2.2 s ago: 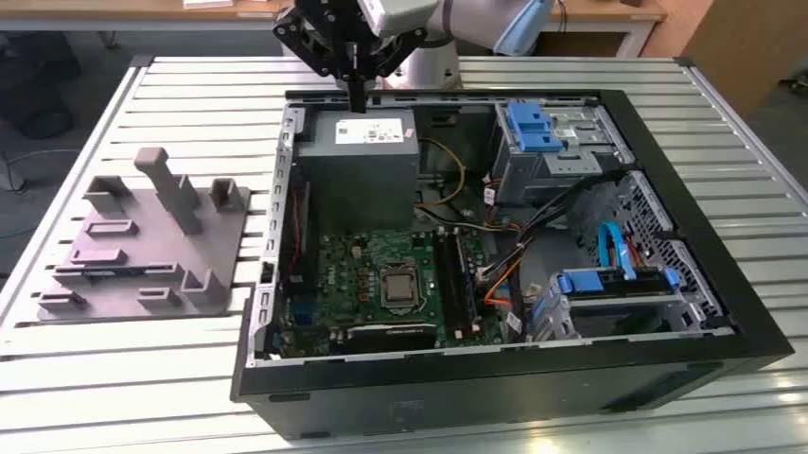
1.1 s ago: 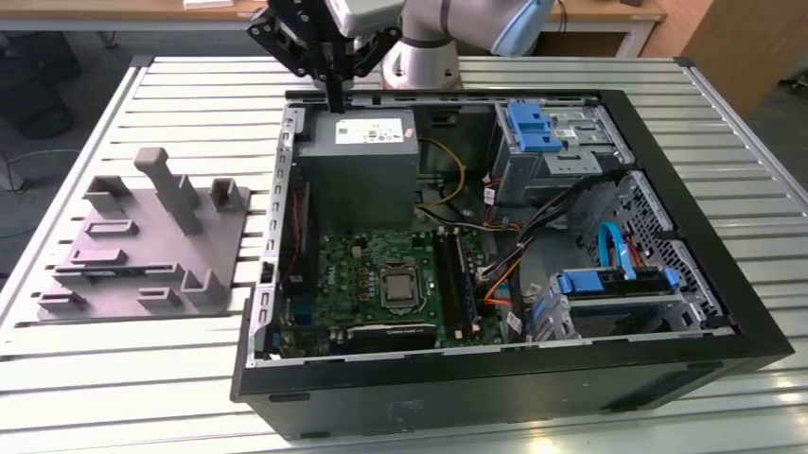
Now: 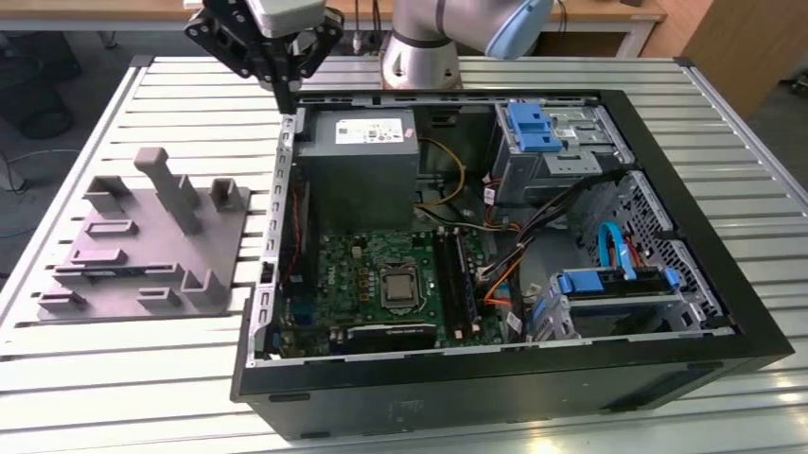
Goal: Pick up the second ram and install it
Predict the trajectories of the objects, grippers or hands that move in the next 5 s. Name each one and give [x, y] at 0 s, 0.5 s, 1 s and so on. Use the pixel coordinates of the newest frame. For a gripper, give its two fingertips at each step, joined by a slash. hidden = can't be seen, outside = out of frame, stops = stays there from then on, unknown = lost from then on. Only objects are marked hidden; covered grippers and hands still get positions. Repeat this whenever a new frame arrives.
gripper: [290, 117]/[290, 117] [273, 117]/[273, 117] [256, 118]/[255, 118] [244, 118]/[243, 118] [232, 119]/[232, 119] [218, 120]/[218, 120] [205, 120]/[205, 120] [193, 121]/[193, 121] [180, 121]/[180, 121] [166, 122]/[166, 122] [154, 123]/[154, 123]

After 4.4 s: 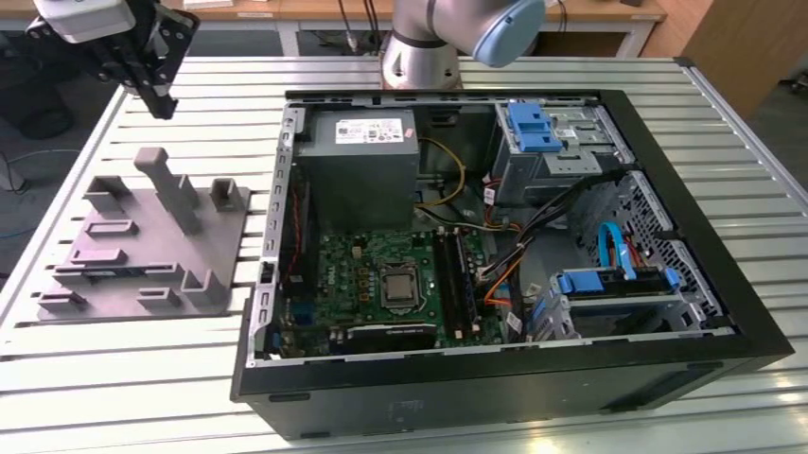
gripper: [169, 122]/[169, 122] [156, 123]/[156, 123] [145, 124]/[145, 124] [135, 125]/[135, 125] [126, 126]/[126, 126] [117, 126]/[117, 126] [108, 127]/[108, 127] [101, 128]/[100, 128] [95, 129]/[95, 129] [95, 136]/[95, 136] [95, 142]/[95, 142]

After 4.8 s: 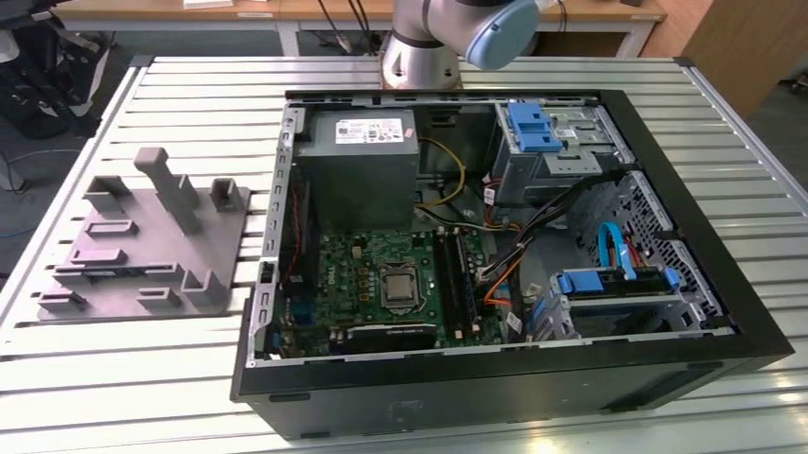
gripper: [95, 140]/[95, 140] [95, 144]/[95, 144] [95, 147]/[94, 147] [94, 150]/[94, 150] [96, 156]/[96, 156] [98, 162]/[98, 162] [97, 169]/[97, 169] [90, 182]/[90, 182] [84, 191]/[84, 191] [80, 195]/[80, 195] [82, 201]/[82, 201]

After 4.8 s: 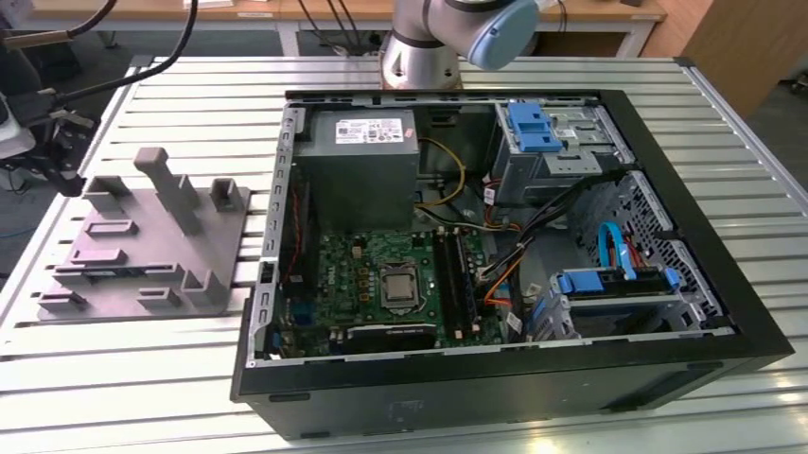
gripper: [81, 198]/[81, 198] [83, 207]/[83, 207] [87, 216]/[87, 216] [98, 222]/[98, 222] [100, 234]/[100, 234] [102, 248]/[102, 248] [115, 252]/[115, 252] [116, 253]/[116, 253] [117, 254]/[117, 254] [120, 258]/[120, 258] [122, 262]/[122, 262]

